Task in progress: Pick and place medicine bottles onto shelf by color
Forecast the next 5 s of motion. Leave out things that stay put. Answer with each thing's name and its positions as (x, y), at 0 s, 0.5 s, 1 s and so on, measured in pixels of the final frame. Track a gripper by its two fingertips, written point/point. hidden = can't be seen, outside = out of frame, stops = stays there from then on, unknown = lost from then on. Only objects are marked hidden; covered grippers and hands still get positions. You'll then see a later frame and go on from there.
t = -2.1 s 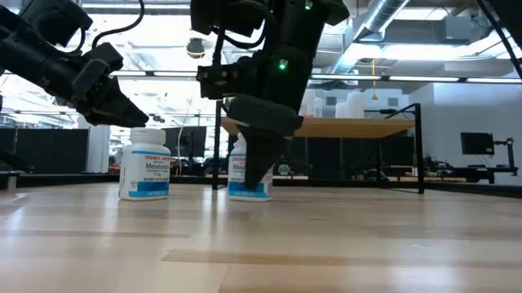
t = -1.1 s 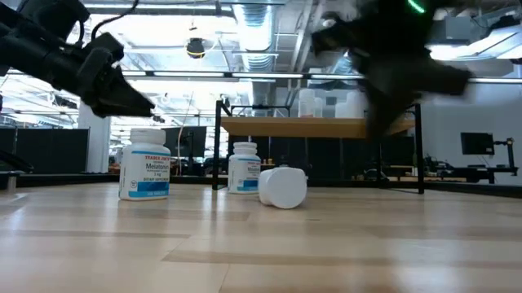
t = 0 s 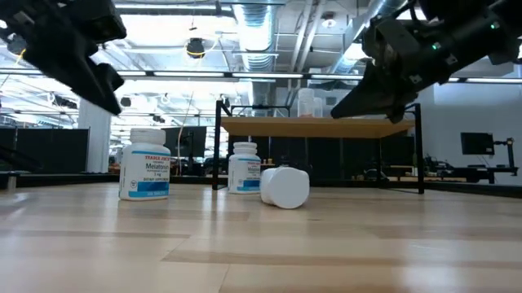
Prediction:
white melatonin bottle with blue label: (145, 164) (145, 164) (145, 164) (143, 163) (138, 161) (134, 160) (232, 49) (253, 87) (253, 101) (257, 105) (261, 109)
robot's left gripper: (116, 113)/(101, 103) (109, 156)/(106, 155) (125, 129)/(117, 117) (141, 161)/(146, 153) (162, 167)/(168, 166) (159, 157)/(158, 157) (244, 45)/(245, 44) (261, 84)/(262, 83) (263, 100)/(261, 99) (262, 109)/(259, 110) (270, 107)/(268, 108)
robot's right gripper: (330, 113)/(330, 114) (331, 136)/(332, 136) (330, 134)/(330, 134) (331, 135)/(331, 136) (332, 137)/(332, 137) (332, 137)/(333, 138) (332, 137)/(332, 137) (329, 133)/(329, 134) (330, 135)/(330, 135) (331, 137)/(331, 137) (333, 140)/(333, 140)

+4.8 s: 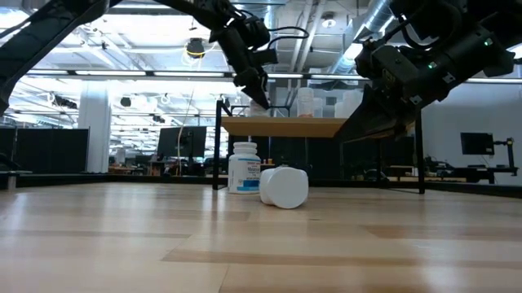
robot's left gripper: (270, 107)/(268, 108) (273, 99)/(271, 101) (266, 70)/(265, 64) (245, 59)/(239, 41) (203, 48)/(194, 25) (192, 77)/(191, 62) (212, 114)/(225, 105) (227, 140)/(241, 136) (231, 148)/(249, 146) (234, 147)/(252, 145) (237, 147)/(252, 145)

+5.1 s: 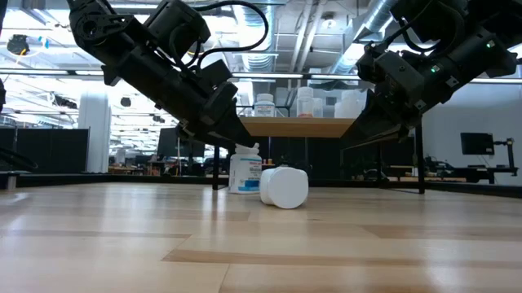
white melatonin bottle with blue label: (245, 168) (243, 168) (243, 168) (247, 168) (253, 148) (252, 75) (264, 97) (263, 99) (261, 102) stops
robot's left gripper: (239, 149)/(253, 146) (230, 149)/(245, 151) (233, 150)/(248, 151) (249, 152)/(264, 155) (254, 152)/(258, 151) (249, 66)/(251, 64) (266, 92)/(267, 92) (263, 98)/(263, 99) (262, 98)/(263, 100) (271, 87)/(274, 89) (285, 61)/(284, 61)

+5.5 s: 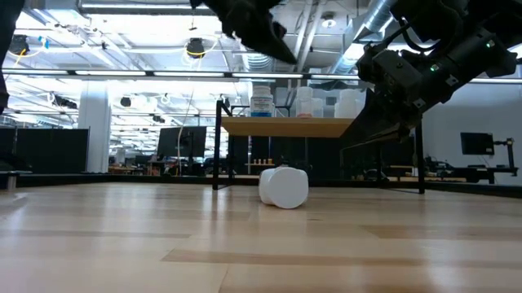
robot's left gripper: (296, 64)/(292, 63) (310, 97)/(309, 98) (311, 100)/(311, 101) (310, 98)/(309, 99) (288, 64)/(286, 64) (211, 63)/(199, 55) (194, 58)/(184, 52) (197, 61)/(189, 56) (199, 62)/(191, 57) (198, 62)/(191, 57) (207, 62)/(199, 53)
robot's right gripper: (336, 144)/(336, 144) (337, 146)/(337, 146) (337, 146)/(338, 146) (337, 146)/(337, 146) (337, 145)/(337, 146) (329, 130)/(329, 130) (341, 84)/(342, 84) (337, 108)/(338, 108) (343, 112)/(343, 112) (334, 104)/(335, 104) (350, 70)/(350, 71)

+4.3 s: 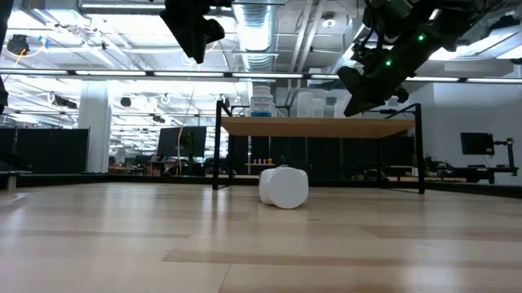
white melatonin bottle with blue label: (285, 187) (285, 187) (285, 187) (285, 187) (288, 187) (293, 187) (294, 186) (292, 185) (278, 181) (246, 173) (240, 176)
robot's left gripper: (198, 62)/(191, 57) (197, 55)/(190, 47) (229, 103)/(219, 97) (252, 130)/(243, 133) (276, 155)/(275, 156) (286, 172)/(286, 172) (290, 170)/(290, 170) (276, 173)/(276, 173) (263, 180)/(263, 180) (244, 186)/(244, 186) (214, 147)/(214, 147)
robot's right gripper: (345, 114)/(345, 114) (325, 68)/(325, 68) (366, 93)/(366, 93) (343, 151)/(343, 151) (368, 119)/(368, 119) (375, 108)/(374, 108) (374, 108)/(374, 108) (375, 108)/(375, 109) (385, 106)/(384, 106) (390, 108)/(389, 109) (392, 111)/(391, 111)

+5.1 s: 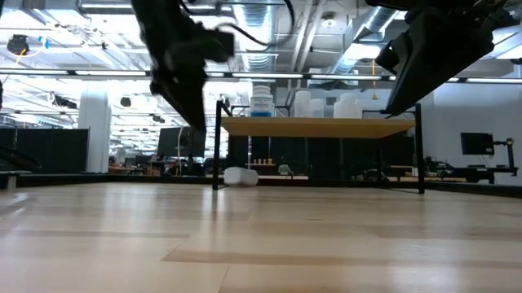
robot's left gripper: (201, 131)/(201, 131) (161, 112)/(161, 112) (179, 137)/(179, 137) (208, 154)/(208, 154) (233, 161)/(233, 161) (235, 167)/(235, 167) (235, 170)/(235, 170) (234, 173)/(234, 173) (223, 177)/(223, 177) (206, 124)/(206, 124) (217, 131)/(217, 131)
robot's right gripper: (392, 111)/(392, 111) (391, 111)/(391, 112) (371, 122)/(371, 122) (373, 125)/(373, 125) (374, 125)/(374, 126) (376, 125)/(375, 125) (376, 125)/(375, 125) (379, 125)/(379, 125) stops

